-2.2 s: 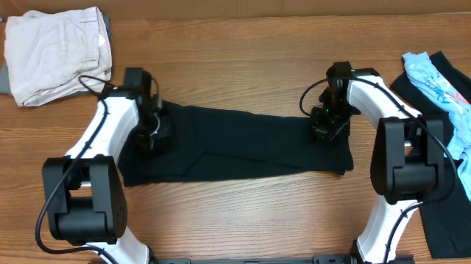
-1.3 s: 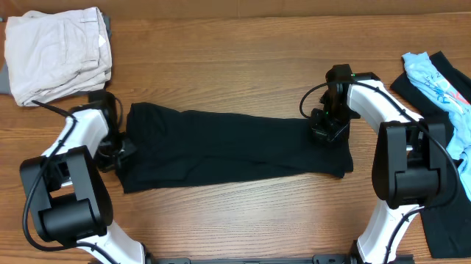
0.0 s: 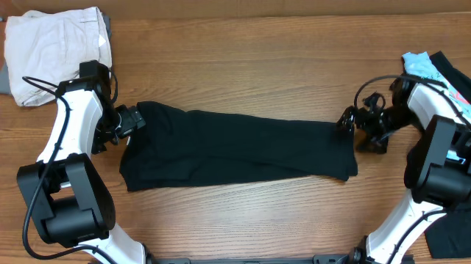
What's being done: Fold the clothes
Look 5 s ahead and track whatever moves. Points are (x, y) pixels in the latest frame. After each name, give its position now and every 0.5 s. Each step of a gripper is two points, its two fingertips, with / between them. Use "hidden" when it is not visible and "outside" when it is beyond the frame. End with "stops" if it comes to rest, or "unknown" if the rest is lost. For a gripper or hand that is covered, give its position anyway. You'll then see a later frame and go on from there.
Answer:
black garment: (230, 147) (229, 148) (242, 146) (256, 144) (242, 145) (231, 145) stops
robot's left gripper: (106, 149)/(138, 131) (106, 148)/(138, 130) (108, 149)/(139, 131) (115, 147)/(145, 128) (116, 147)/(146, 128) (116, 147)/(146, 128) (116, 147)/(146, 128) stops
robot's right gripper: (332, 132)/(355, 149) (331, 147)/(339, 155) (355, 147)/(355, 148) (340, 126)/(340, 126) (296, 124)/(297, 124) (267, 130)/(272, 132) (258, 137)/(282, 144) (262, 143)/(265, 144) (239, 158)/(246, 159) (257, 145)/(261, 145) (257, 144)/(261, 145)

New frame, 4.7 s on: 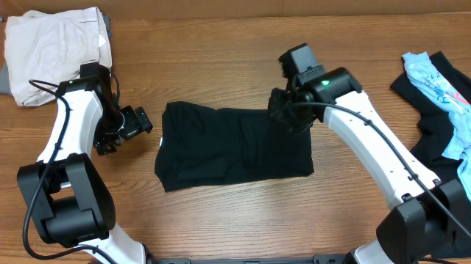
black garment: (231, 145) (231, 145) (231, 145) (231, 145) (233, 145) (232, 145) (199, 141) (197, 134) (223, 140) (244, 149) (256, 159)
robot's left gripper: (116, 150)/(147, 132) (116, 150)/(147, 132) (118, 144)/(148, 127) (131, 137)/(157, 121) (169, 142)/(188, 126) (195, 141)/(196, 141) (144, 128)/(144, 128) (170, 111)/(171, 110) (222, 112)/(223, 112) (248, 135)/(251, 135) (265, 152)/(287, 156)
robot's right gripper: (272, 117)/(277, 118) (246, 163)/(251, 164) (261, 137)/(290, 144) (331, 102)/(363, 120) (344, 103)/(377, 122) (344, 103)/(377, 121) (342, 108)/(375, 126) (339, 111)/(371, 130) (338, 112)/(370, 131) (337, 111)/(368, 130) (334, 107)/(364, 126)

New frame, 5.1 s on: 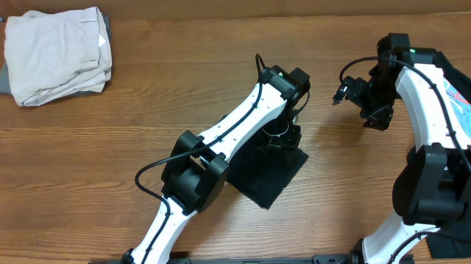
black garment: (258, 161) (258, 161) (256, 158) (255, 157) (254, 157) (256, 159) (258, 161) (262, 164) (266, 169) stops
robot's left gripper: (268, 155)/(289, 159) (263, 149)/(289, 156) (268, 152)/(295, 162) (194, 107)/(224, 104) (225, 123)/(253, 125) (236, 129)/(249, 131) (252, 149)/(252, 149) (274, 184)/(283, 188) (279, 169)/(288, 172) (170, 97)/(197, 90) (135, 125)/(166, 113)
robot's right gripper: (334, 105)/(364, 124) (348, 98)/(374, 120) (355, 94)/(379, 117) (354, 93)/(377, 116) (354, 94)/(377, 117) (354, 95)/(377, 118) (353, 97)/(377, 119) (353, 97)/(377, 119) (353, 95)/(376, 118) (330, 97)/(356, 115) (260, 141)/(297, 136)

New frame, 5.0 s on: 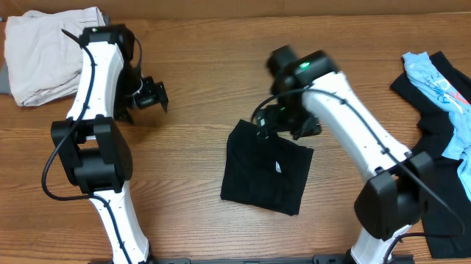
black garment: (266, 169) (266, 169) (266, 169) (272, 167) (281, 168) (283, 170) (283, 170) (283, 176) (287, 183) (291, 188) (294, 188)
robot's left gripper: (135, 124)/(166, 111) (137, 132)/(169, 120) stops
robot's right gripper: (263, 139)/(299, 136) (248, 152)/(282, 141) (276, 140)/(281, 139) (313, 143)/(314, 142) (331, 167)/(339, 168) (326, 155)/(357, 166) (272, 186)/(305, 188) (288, 211)/(288, 211) (308, 234)/(310, 234) (301, 193)/(338, 207) (309, 180)/(338, 196)

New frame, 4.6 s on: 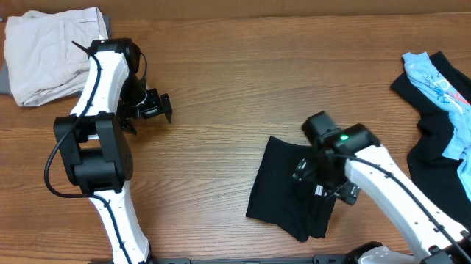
black garment: (291, 188) (295, 189) (299, 189) (303, 190) (304, 190) (304, 190) (304, 190) (304, 190) (298, 182) (283, 163) (261, 138)
robot's left gripper: (137, 134)/(169, 122) (137, 133)/(169, 122) (139, 133)/(171, 122) (139, 133)/(171, 122) (145, 131)/(177, 119) (202, 126)/(228, 117) (255, 154)/(282, 155) (261, 171)/(287, 170) (272, 178)/(295, 177) (283, 174)/(283, 174) (233, 126)/(234, 126)
robot's right gripper: (306, 180)/(342, 197) (312, 187)/(333, 198) (325, 195)/(325, 196) (334, 195)/(336, 196) (330, 205)/(354, 220) (341, 132)/(373, 158) (364, 121)/(395, 148) (364, 120)/(395, 147) (364, 119)/(395, 146) stops

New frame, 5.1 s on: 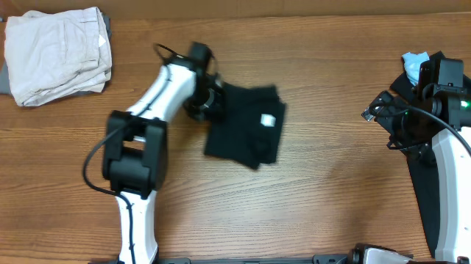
black garment: (246, 125) (174, 79) (114, 47) (80, 43) (70, 48) (67, 54) (65, 56) stops
robot's left gripper: (217, 115)/(217, 115) (147, 74)/(148, 74) (94, 35)/(94, 34) (53, 36)/(54, 35) (39, 51)/(45, 48) (3, 65)/(28, 50) (20, 44)/(21, 43) (37, 66)/(42, 63) outside (20, 9)/outside (45, 30)/outside
robot's right gripper: (364, 116)/(396, 143) (364, 116)/(396, 143) (364, 116)/(396, 142) (364, 116)/(396, 142) (364, 115)/(396, 142) (364, 115)/(396, 142) (364, 116)/(396, 142) (364, 115)/(396, 142) (367, 107)/(398, 133) (363, 104)/(392, 131) (389, 142)/(425, 172)

